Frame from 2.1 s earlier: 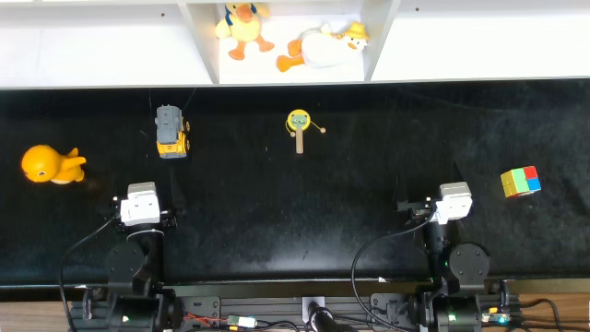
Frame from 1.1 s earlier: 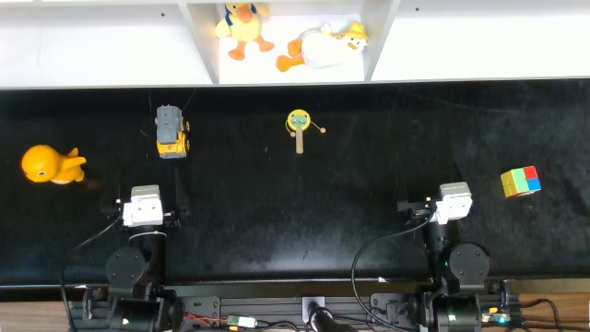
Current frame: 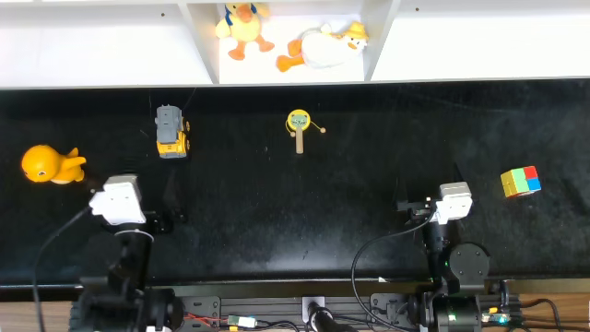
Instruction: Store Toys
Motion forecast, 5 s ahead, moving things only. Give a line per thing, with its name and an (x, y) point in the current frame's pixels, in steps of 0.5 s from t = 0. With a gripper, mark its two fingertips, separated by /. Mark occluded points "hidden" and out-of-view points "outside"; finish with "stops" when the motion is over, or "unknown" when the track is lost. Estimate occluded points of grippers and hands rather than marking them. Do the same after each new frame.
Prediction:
robot's left gripper: (123, 175)/(174, 172) (103, 175)/(153, 166) (93, 177)/(141, 168) (99, 164)/(146, 160) (101, 149)/(145, 145) (76, 156)/(119, 154) (68, 173)/(114, 171) (36, 198)/(85, 189) (15, 203)/(68, 196) (18, 204)/(68, 199) outside/(53, 193)

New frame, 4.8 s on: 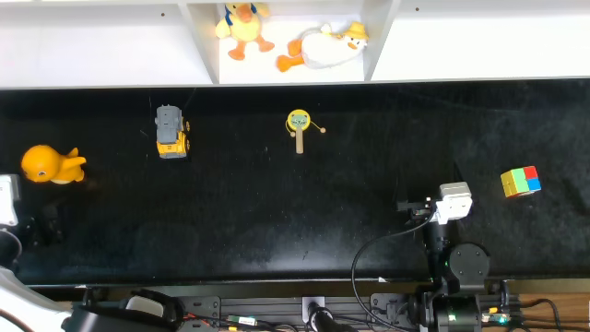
orange rubber duck: (53, 165) (53, 165) (53, 165) (53, 165) (52, 165) (51, 165) (49, 150) (35, 107) (40, 82) (41, 64) (41, 49)
robot's left gripper: (14, 203)/(65, 198) (3, 196)/(54, 189) (7, 177)/(57, 173) (8, 176)/(57, 172) (13, 167)/(61, 165) (28, 167)/(46, 166) (33, 153)/(39, 153) (15, 116)/(20, 116) (30, 86)/(34, 85) (18, 71)/(22, 70) (27, 53)/(33, 52)

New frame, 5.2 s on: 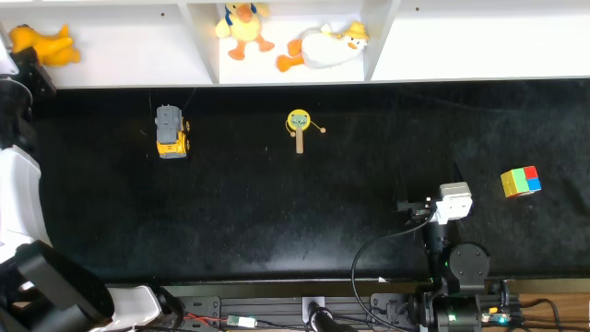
orange rubber duck: (44, 47) (45, 53) (51, 50) (58, 46) (57, 46) (60, 44) (62, 42) (60, 41) stops
robot's left gripper: (26, 52)/(33, 51) (29, 60)/(35, 58) (40, 52)/(46, 51) (46, 50)/(52, 48) (45, 49)/(52, 48) (50, 42)/(57, 41) (50, 40)/(60, 38) (34, 43)/(80, 34) (43, 51)/(89, 41) (36, 68)/(84, 56) (41, 100)/(92, 87)

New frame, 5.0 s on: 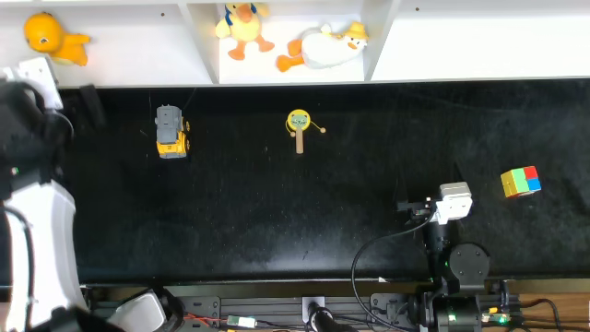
yellow and grey toy truck: (171, 133) (171, 133) (171, 133) (171, 133) (171, 133) (171, 133) (171, 133) (170, 132) (170, 133) (166, 131) (157, 119)
robot's left gripper: (41, 100)/(92, 87) (112, 130)/(162, 130) (139, 155)/(184, 154) (152, 143)/(194, 144) (147, 142)/(190, 142) (147, 139)/(189, 139) (148, 139)/(187, 139) (156, 139)/(178, 139) (157, 139)/(176, 139) (154, 143)/(173, 143) (139, 128)/(161, 128)

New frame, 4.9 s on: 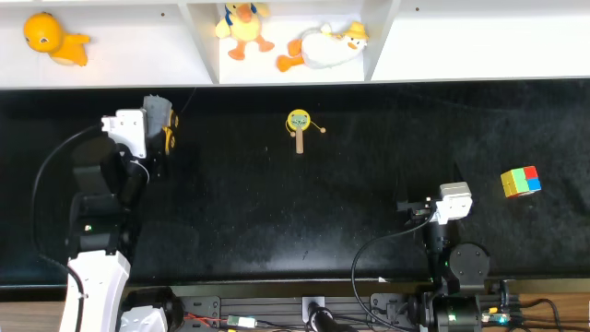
yellow and grey toy truck: (159, 125) (148, 93) (154, 77) (150, 60) (150, 50) stops
robot's left gripper: (142, 134)/(163, 135) (133, 103)/(155, 103) (139, 87)/(160, 87) (135, 67)/(156, 67) (137, 59)/(157, 59) (137, 53)/(158, 53) (139, 53)/(159, 53) (126, 53)/(172, 52) (128, 72)/(173, 70) (113, 88)/(163, 86) (122, 144)/(173, 143)

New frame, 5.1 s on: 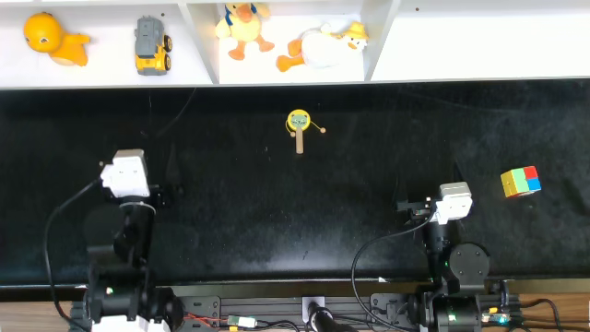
robot's left gripper: (123, 149)/(174, 149) (123, 157)/(175, 157) (126, 172)/(177, 171) stops
robot's right gripper: (401, 168)/(452, 161) (401, 168)/(452, 162) (401, 168)/(452, 162) (401, 168)/(452, 162) (401, 168)/(452, 161) (403, 167)/(455, 162) (389, 169)/(436, 166) (374, 151)/(423, 151) (340, 139)/(390, 144) (307, 147)/(354, 150) (288, 142)/(332, 140)

